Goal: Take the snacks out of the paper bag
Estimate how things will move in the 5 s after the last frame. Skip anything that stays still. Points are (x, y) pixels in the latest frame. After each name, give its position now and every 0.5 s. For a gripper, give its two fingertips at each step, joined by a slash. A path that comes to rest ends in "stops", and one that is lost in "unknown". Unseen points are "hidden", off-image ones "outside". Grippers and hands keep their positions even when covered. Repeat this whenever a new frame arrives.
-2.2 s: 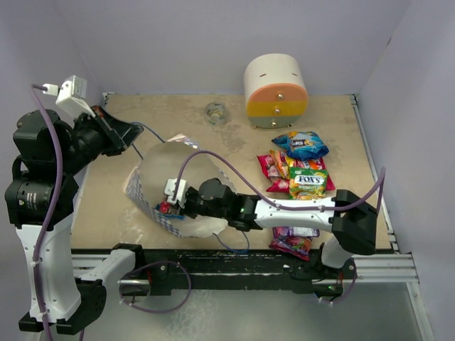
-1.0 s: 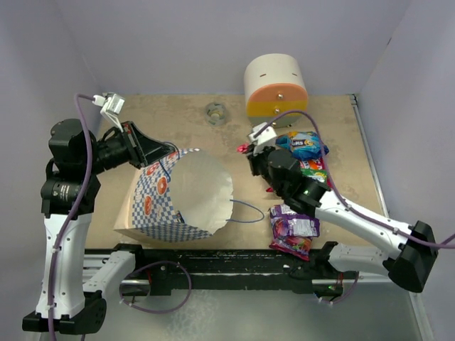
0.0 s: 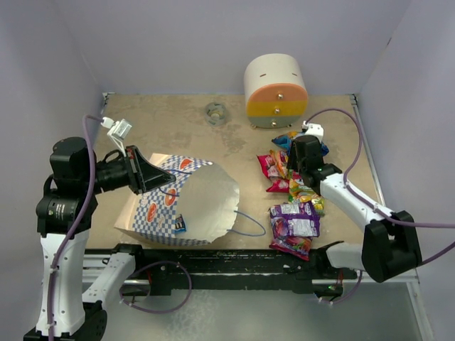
checkered paper bag: (178, 201) (178, 202) (177, 202) (174, 200) (178, 190) (190, 181) (193, 202) (191, 204) (190, 202) (189, 199) (188, 197)
blue M&M's packet: (176, 224) (176, 225) (176, 225) (176, 223) (181, 212) (184, 204) (167, 223) (170, 218) hidden hidden hidden
robot's left gripper: (175, 175)/(175, 175) (168, 169)/(168, 169) (167, 169)/(167, 169) (170, 155)/(170, 155) (177, 137)/(177, 137) (179, 121)/(179, 121) (177, 151)/(177, 151) (175, 168)/(175, 168) (176, 175)/(176, 175) (174, 176)/(174, 176) (170, 182)/(170, 182)
robot's right gripper: (292, 159)/(305, 160) (255, 167)/(269, 159) (199, 214)/(202, 200) (167, 202)/(174, 186) (180, 163)/(197, 155) (190, 177)/(207, 168) (156, 223)/(168, 205) (178, 228)/(190, 205) (170, 221)/(182, 199) (176, 207)/(187, 192) (192, 195)/(195, 191)

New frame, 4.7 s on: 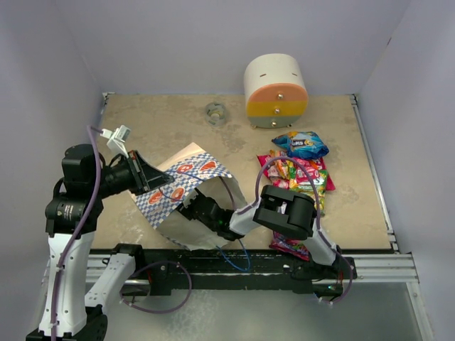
checkered paper bag: (189, 198) (188, 196) (187, 195) (186, 194) (187, 193) (187, 192) (191, 180) (196, 165) (188, 169) (169, 169) (165, 169)
blue M&M's packet: hidden hidden hidden (203, 190) (236, 165) (271, 137) (290, 134) (296, 146) (294, 144) (306, 154) (332, 165)
robot's left gripper: (173, 177)/(173, 177) (169, 184)/(169, 184) (170, 179)/(170, 179) (169, 167)/(169, 167) (169, 152)/(169, 152) (170, 147)/(170, 147) (177, 111)/(177, 111) (175, 108)/(175, 108) (148, 128)/(149, 127) (115, 149)/(138, 135) (95, 142)/(124, 133)
robot's right gripper: (181, 203)/(188, 194) (196, 193)/(198, 192) (198, 189)/(198, 189) (213, 183)/(213, 183) (250, 169)/(250, 169) (283, 134)/(283, 134) (314, 141)/(314, 141) (312, 154)/(312, 154) (307, 157)/(308, 157) (298, 150)/(324, 149) (313, 136)/(343, 140)

